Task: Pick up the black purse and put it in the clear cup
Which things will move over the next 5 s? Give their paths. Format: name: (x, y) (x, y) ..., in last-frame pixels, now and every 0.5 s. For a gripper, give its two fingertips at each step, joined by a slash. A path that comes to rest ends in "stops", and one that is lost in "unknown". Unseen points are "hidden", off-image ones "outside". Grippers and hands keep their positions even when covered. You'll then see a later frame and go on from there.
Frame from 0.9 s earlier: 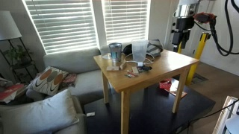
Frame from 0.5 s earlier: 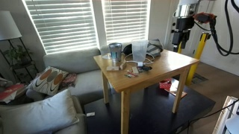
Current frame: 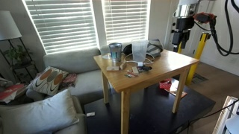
gripper: (182, 48)/(176, 52) (182, 48)/(176, 52) (178, 43)/(171, 46) (167, 23)/(163, 25) (156, 22)/(155, 24) (149, 27)/(149, 29) (147, 31)/(148, 32) (144, 37)/(147, 37) (142, 41)/(146, 40) (139, 45)/(141, 45) (138, 47)/(139, 47)

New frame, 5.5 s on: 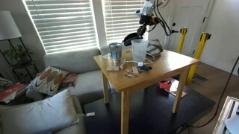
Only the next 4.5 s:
black purse: (133, 39) (138, 29) (146, 25) (147, 31) (147, 37) (147, 43) (157, 51) (162, 54) stops
clear plastic cup: (140, 51) (140, 51) (140, 51) (139, 51) (141, 50) (144, 49) (153, 51) (158, 52) stops
gripper: (138, 41)/(138, 41) (142, 29)/(143, 29) (155, 24)/(156, 24) (156, 30)/(157, 30) (154, 35)/(155, 35) (153, 36)/(156, 34) (149, 30)/(157, 27) (147, 24)/(155, 22) (153, 22)/(157, 20) (168, 21)/(167, 19)

